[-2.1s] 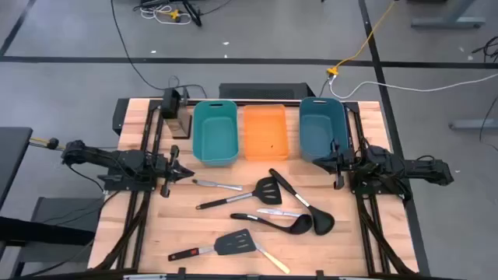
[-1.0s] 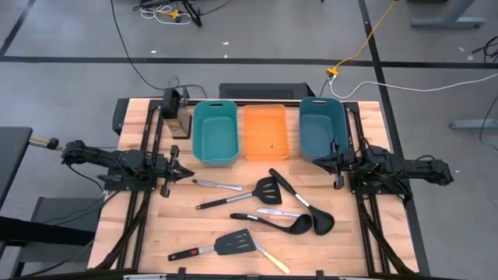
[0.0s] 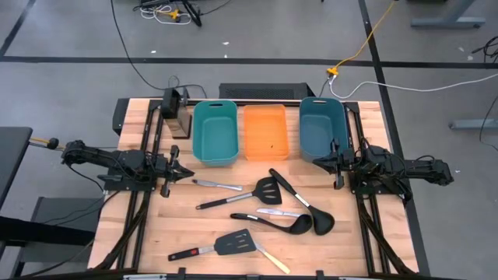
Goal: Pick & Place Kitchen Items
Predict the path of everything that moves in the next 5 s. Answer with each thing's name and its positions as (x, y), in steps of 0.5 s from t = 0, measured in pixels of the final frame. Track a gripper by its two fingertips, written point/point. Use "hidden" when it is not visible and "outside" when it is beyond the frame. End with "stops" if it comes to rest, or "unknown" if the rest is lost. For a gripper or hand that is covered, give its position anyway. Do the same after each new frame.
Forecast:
robot's left gripper: (195, 174)/(194, 175) (195, 174)/(194, 175) (195, 174)/(194, 175) (195, 174)/(194, 175) (195, 174)/(194, 175) (194, 173)/(194, 175) (195, 171)/(195, 172) (194, 161)/(194, 161) (201, 174)/(201, 175) (189, 213)/(189, 213) (190, 234)/(191, 244)
robot's right gripper: (312, 162)/(312, 161) (312, 162)/(312, 161) (312, 162)/(312, 161) (312, 162)/(312, 161) (312, 162)/(312, 161) (313, 162)/(312, 161) (313, 161)/(313, 161) (313, 161)/(313, 161) (314, 154)/(314, 152) stops

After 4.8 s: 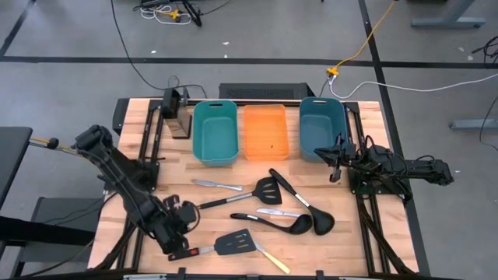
slotted spatula with black and red handle: (218, 246) (218, 246) (218, 246) (218, 246) (217, 245) (217, 243) (222, 230) (233, 206) (221, 177) (210, 159) (212, 119)
robot's left gripper: (187, 226)/(188, 230) (191, 238)/(193, 254) (190, 245)/(192, 261) (191, 243)/(192, 258) (189, 245)/(189, 252) (190, 243)/(190, 250) (198, 222)/(198, 229) (216, 193)/(214, 200) (211, 183)/(209, 190) (204, 175)/(203, 181) (196, 126)/(199, 132)

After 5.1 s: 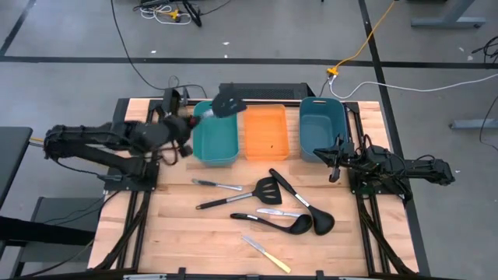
slotted spatula with black and red handle: (212, 111) (212, 106) (207, 114) (202, 113) (198, 109) (199, 122) (212, 131) stops
robot's left gripper: (193, 116)/(196, 122) (183, 106)/(186, 111) (174, 116)/(176, 121) (174, 108)/(175, 113) (176, 98)/(173, 101) (182, 109)/(178, 112) (195, 113)/(191, 116) (196, 111)/(192, 115) (194, 104)/(188, 110) (203, 132)/(203, 140) (220, 158)/(220, 158)

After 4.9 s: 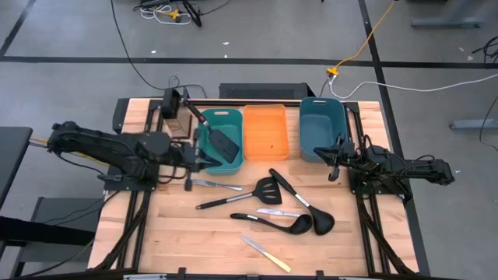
robot's left gripper: (222, 162)/(222, 163) (201, 149)/(201, 149) (201, 156)/(201, 156) (198, 156)/(198, 156) stops
robot's right gripper: (313, 150)/(314, 149) (313, 155)/(313, 153) (313, 155)/(313, 154) (315, 156)/(315, 156) (291, 185)/(291, 185) (277, 253)/(278, 244) (278, 276)/(281, 267) (280, 272)/(284, 264) (284, 270)/(288, 263) (283, 266)/(285, 262) (281, 263)/(283, 258)

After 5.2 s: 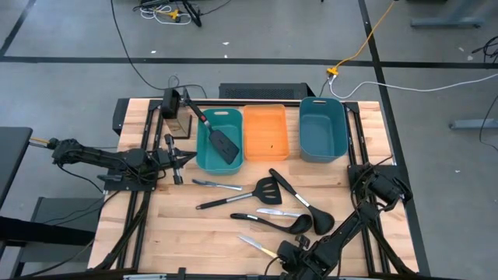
robot's left gripper: (198, 153)/(198, 154) (199, 167)/(199, 167) (206, 182)/(206, 182) (223, 213)/(223, 213) (236, 232)/(236, 232) (236, 235)/(236, 235) (235, 235)/(235, 235) (235, 235)/(235, 235) (233, 237)/(233, 238) (232, 236)/(232, 237) (229, 234)/(229, 234)
robot's right gripper: (282, 264)/(284, 259) (284, 259)/(286, 253) (283, 255)/(285, 250) (282, 255)/(284, 249) (282, 256)/(284, 250) (282, 256)/(284, 251) (279, 254)/(281, 249) (276, 253)/(278, 248) stops

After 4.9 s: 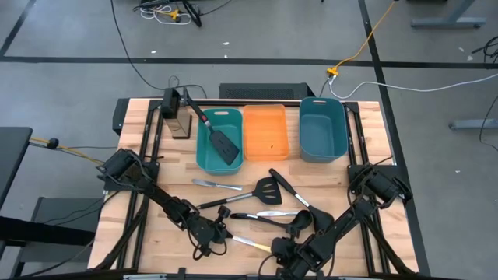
knife with pale yellow handle: (258, 247) (257, 246) (257, 244) (258, 238) (260, 230) (289, 190) (309, 150) (294, 120) (279, 122) (264, 123) (264, 128)
robot's left gripper: (229, 234)/(229, 235) (228, 234)/(228, 234) (228, 230)/(227, 231) (212, 215)/(212, 215) (200, 181)/(200, 181) (199, 180)/(199, 181) (199, 173)/(199, 173) stops
robot's right gripper: (275, 254)/(276, 248) (276, 255)/(278, 249) (275, 252)/(276, 248) (277, 249)/(278, 244) (276, 238)/(276, 232) (305, 192)/(304, 187) (314, 166)/(315, 161) (308, 134)/(311, 131) (284, 131)/(287, 129) (271, 136)/(274, 134) (272, 142)/(275, 140)

